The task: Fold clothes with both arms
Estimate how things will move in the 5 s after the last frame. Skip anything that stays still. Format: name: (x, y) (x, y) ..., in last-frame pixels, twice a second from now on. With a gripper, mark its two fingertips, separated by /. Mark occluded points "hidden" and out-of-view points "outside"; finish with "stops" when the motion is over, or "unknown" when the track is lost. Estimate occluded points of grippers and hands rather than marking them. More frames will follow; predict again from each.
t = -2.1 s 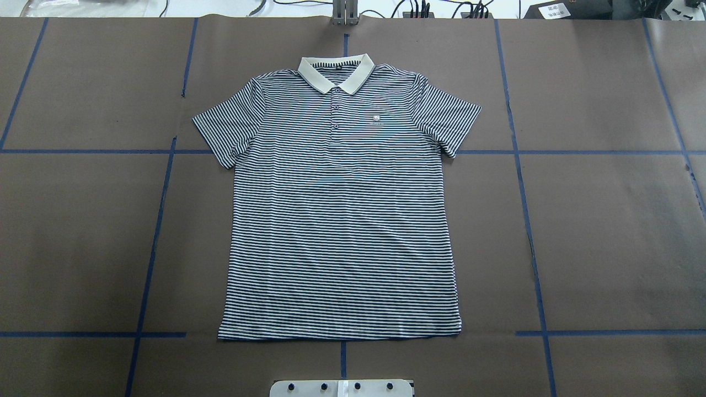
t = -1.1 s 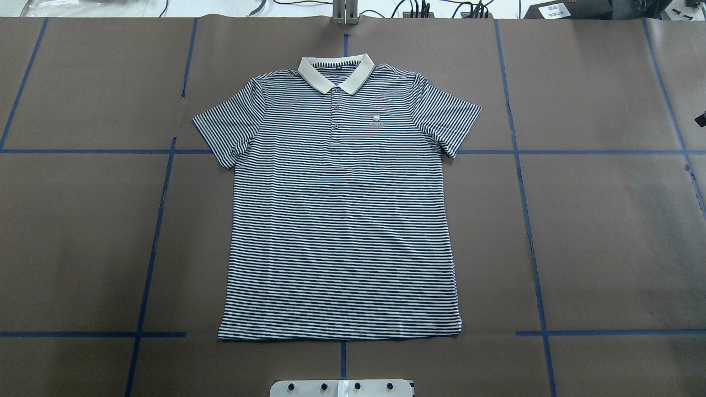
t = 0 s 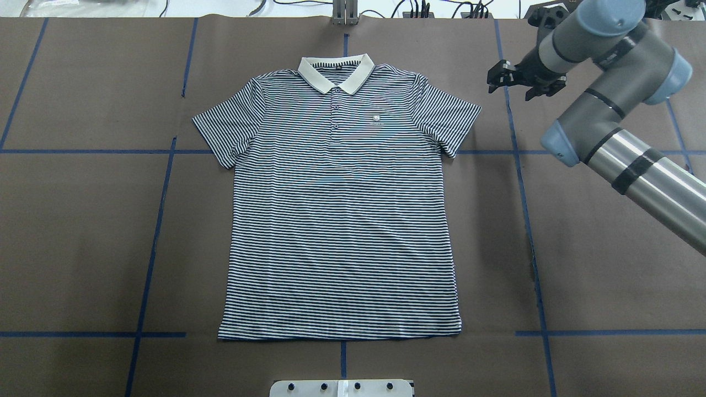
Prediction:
robot's left gripper: outside outside outside outside outside outside outside outside/(4, 114) (89, 94)/(124, 95) (147, 92)/(181, 93) (170, 105)/(199, 107)
robot's right gripper: (469, 92)/(501, 101) (458, 102)/(484, 109) (462, 107)/(482, 113) (470, 109)/(470, 110) (436, 106)/(436, 106) (386, 98)/(386, 98) (382, 92)/(385, 93) (373, 79)/(402, 91) (428, 83)/(463, 100) (463, 88)/(498, 106) (468, 90)/(504, 107)

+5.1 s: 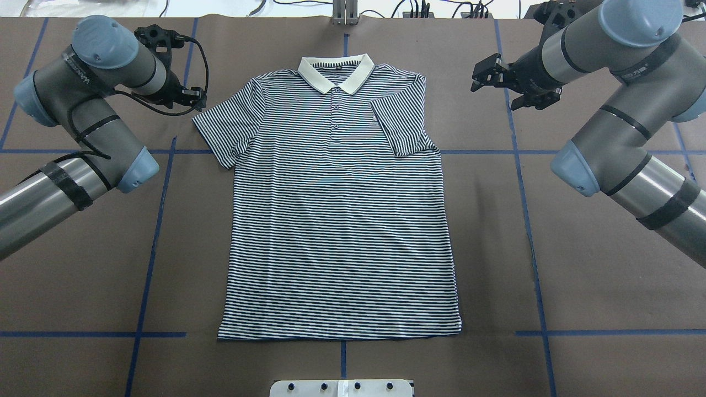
robot's left gripper: (172, 106)/(200, 109) (177, 111)/(200, 114) (182, 115)/(204, 117) (186, 118)/(205, 120) (195, 119)/(199, 120) (211, 116)/(212, 116) (247, 112)/(247, 112) (263, 104)/(263, 104) (262, 102)/(269, 102) (261, 103)/(284, 101) (241, 137)/(268, 134)
robot's right gripper: (469, 91)/(505, 108) (470, 92)/(506, 109) (470, 92)/(506, 109) (471, 92)/(506, 109) (472, 93)/(508, 110) (473, 94)/(509, 111) (473, 95)/(508, 111) (472, 94)/(508, 111) (470, 91)/(506, 108) (448, 102)/(484, 120) (415, 170)/(452, 191)

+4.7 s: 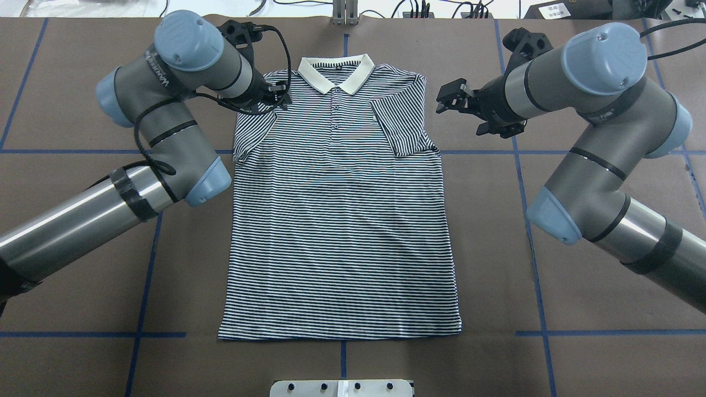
robot's left gripper: (257, 111)/(283, 108) (230, 148)/(257, 145) (207, 165)/(234, 162) (204, 169)/(231, 166) (204, 169)/(232, 165) (204, 169)/(234, 165) (205, 170)/(235, 166) (205, 169)/(238, 164) (220, 185)/(255, 175) (243, 263)/(276, 251) (224, 321)/(256, 304)
robot's right gripper: (435, 114)/(471, 133) (411, 208)/(449, 229) (416, 292)/(452, 313) (426, 310)/(456, 330) (432, 314)/(461, 333) (436, 317)/(462, 333) (438, 319)/(461, 334) (449, 327)/(451, 328) stops

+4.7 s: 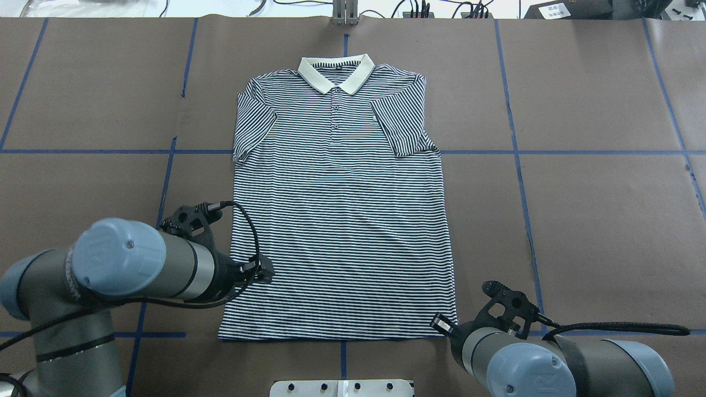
striped polo shirt: (340, 206) (340, 206) (340, 206) (340, 206) (340, 206) (340, 206) (340, 206) (340, 206) (341, 222) (340, 233) (338, 207)
robot's left gripper: (237, 287)/(270, 274) (217, 332)/(249, 316) (211, 346)/(240, 332) (212, 342)/(239, 329) (212, 337)/(237, 325) (213, 336)/(236, 326) (216, 336)/(234, 328) (228, 332)/(229, 332) (224, 353)/(225, 353) (218, 380)/(218, 380) (235, 270)/(236, 270)
robot's right gripper: (446, 328)/(447, 328) (446, 327)/(447, 327) (448, 327)/(448, 327) (450, 326)/(451, 327) (450, 326)/(450, 326) (451, 325)/(451, 325) (451, 325)/(451, 326) (452, 325)/(452, 325) (459, 339)/(460, 339) (469, 341)/(470, 341) (444, 251)/(445, 251)

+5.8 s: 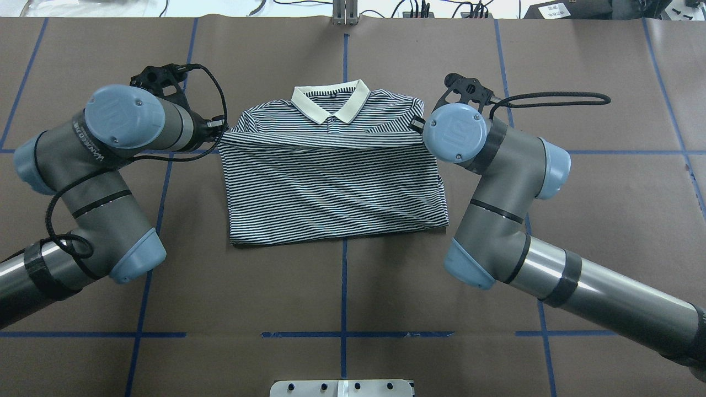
robot's left gripper: (211, 139)/(212, 139) (221, 123)/(221, 123) (224, 122)/(225, 122) (220, 118)/(220, 118) (218, 117)/(220, 116) (217, 117)/(226, 115) (221, 120)/(230, 117) stops
robot's right gripper: (433, 139)/(433, 140) (426, 112)/(427, 112) (423, 102)/(424, 102) (422, 102)/(422, 102) (413, 98)/(423, 103) (408, 107)/(426, 117) (416, 164)/(438, 177) (424, 193)/(446, 207) (430, 202)/(444, 210) (438, 210)/(439, 210) (448, 226)/(448, 227)

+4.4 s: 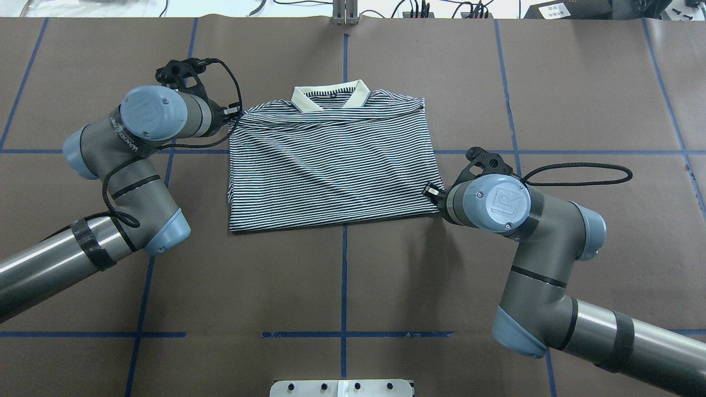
striped polo shirt: (331, 160) (343, 168) (354, 176) (363, 185) (372, 207) (386, 246) (394, 280) stops
robot's left gripper: (221, 122)/(231, 119) (222, 121)/(232, 118) (226, 117)/(235, 114) (229, 115)/(239, 112) (233, 117)/(243, 114) (245, 127)/(255, 123) (265, 154)/(276, 148) (270, 227)/(285, 217) (260, 270)/(282, 259) (256, 280)/(279, 269) (255, 282)/(277, 271)
robot's right gripper: (437, 207)/(438, 207) (445, 227)/(446, 227) (462, 216)/(462, 217) (472, 218)/(473, 219) (469, 264)/(470, 264) (467, 344)/(468, 345) (474, 395)/outside (444, 290)/(484, 312) (447, 208)/(492, 228) (445, 192)/(488, 210) (446, 192)/(488, 210)

